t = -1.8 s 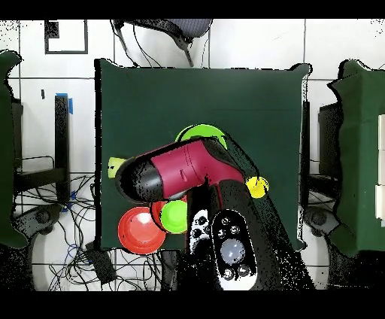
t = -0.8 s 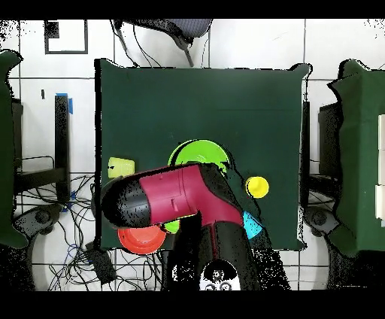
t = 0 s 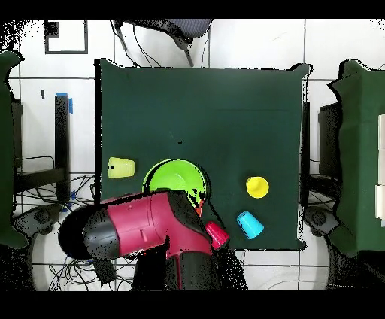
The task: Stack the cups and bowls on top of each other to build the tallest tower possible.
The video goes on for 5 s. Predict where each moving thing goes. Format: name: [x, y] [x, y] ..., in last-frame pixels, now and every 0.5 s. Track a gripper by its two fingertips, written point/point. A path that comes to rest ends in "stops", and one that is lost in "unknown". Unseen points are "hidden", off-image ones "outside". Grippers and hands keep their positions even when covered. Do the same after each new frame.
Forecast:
large green bowl: [176, 187] [170, 201] [172, 206] [175, 210] [179, 217] [178, 221] stops
gripper: [153, 198]/[153, 198] [148, 214]/[148, 214] [149, 216]/[149, 216] [154, 219]/[154, 219] [158, 226]/[158, 226] [157, 229]/[157, 229] [157, 231]/[157, 231] [159, 231]/[159, 231] [160, 234]/[160, 234] [160, 233]/[160, 233] [161, 229]/[161, 229]

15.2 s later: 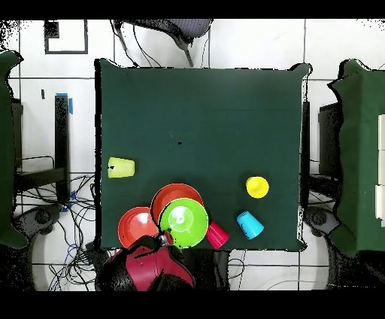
gripper: [165, 230]/[165, 230] [160, 232]/[170, 228] [160, 232]/[170, 228] [155, 229]/[166, 225] [146, 232]/[157, 228] [143, 242]/[155, 237] [145, 233]/[157, 229] [162, 219]/[175, 217] [190, 210]/[204, 210] [213, 202]/[228, 204] [235, 202]/[249, 205]

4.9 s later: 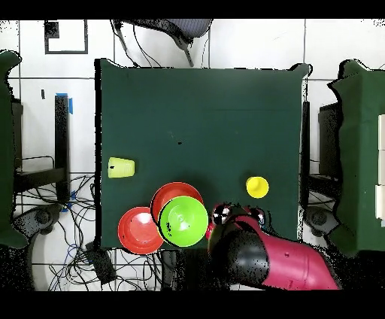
gripper: [233, 202]/[247, 204] [243, 211]/[257, 211] [243, 223]/[256, 222] [240, 227]/[253, 224] [239, 229]/[252, 226] [227, 227]/[238, 222] [230, 225]/[241, 220] [241, 218]/[252, 213] [237, 202]/[248, 198] [230, 195]/[240, 191] [228, 196]/[238, 191]

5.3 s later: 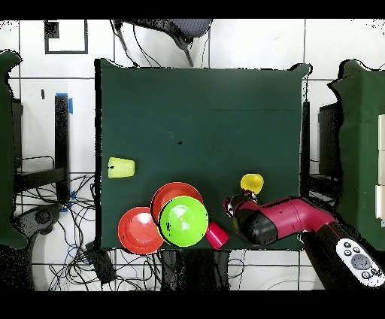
bright yellow cup: [252, 184] [255, 183] [259, 183] [262, 182] stops
gripper: [229, 195]/[239, 190] [231, 195]/[241, 190] [236, 196]/[246, 191] [235, 193]/[246, 188] [236, 191]/[246, 186] [246, 188]/[257, 184] [255, 187]/[266, 183] [245, 182]/[255, 177] [238, 184]/[248, 178] [247, 188]/[257, 182] [254, 189]/[263, 183]

